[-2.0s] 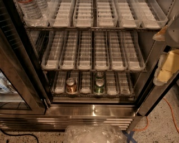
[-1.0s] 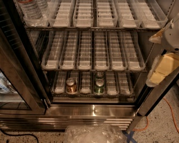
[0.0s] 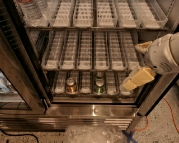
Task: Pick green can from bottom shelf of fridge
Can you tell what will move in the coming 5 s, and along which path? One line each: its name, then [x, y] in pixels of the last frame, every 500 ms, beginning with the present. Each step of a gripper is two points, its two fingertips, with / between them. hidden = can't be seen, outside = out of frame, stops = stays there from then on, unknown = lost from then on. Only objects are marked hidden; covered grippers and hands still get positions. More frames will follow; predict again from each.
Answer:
robot gripper: [121, 89]/[135, 47] [103, 91]/[123, 53] [96, 95]/[118, 60] [93, 101]/[117, 67] [90, 106]/[116, 73] [93, 110]/[121, 85] [96, 113]/[127, 96] [87, 113]/[118, 93] [85, 113]/[116, 92] [87, 113]/[116, 91] [90, 112]/[116, 90]

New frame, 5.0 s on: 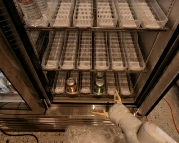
robot gripper: [90, 112]/[116, 90] [91, 110]/[115, 90] [91, 109]/[115, 90] [90, 108]/[115, 91] [89, 107]/[115, 92] [88, 106]/[114, 92] [87, 104]/[113, 91] [90, 101]/[108, 92] [94, 97]/[104, 93] [92, 99]/[107, 92] [91, 99]/[107, 91]

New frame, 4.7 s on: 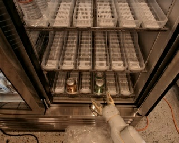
robot gripper: [91, 99]/[108, 91] [91, 98]/[107, 90] [91, 96]/[106, 89] [91, 92]/[106, 86] [91, 89]/[105, 83] [90, 87]/[105, 81] [91, 84]/[104, 80] [92, 84]/[104, 80] [92, 84]/[104, 81] [92, 85]/[104, 81] [93, 86]/[105, 81]

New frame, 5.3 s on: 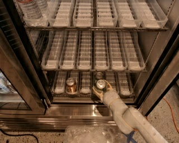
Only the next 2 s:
green can: [100, 87] [101, 91] [100, 97] [105, 96] [109, 90]
green can: [99, 79] [99, 83] [99, 86] stops
robot gripper: [93, 87]/[105, 80] [94, 93]/[104, 85] [93, 101]/[102, 90] [98, 102]/[106, 88] [101, 96]/[108, 80]

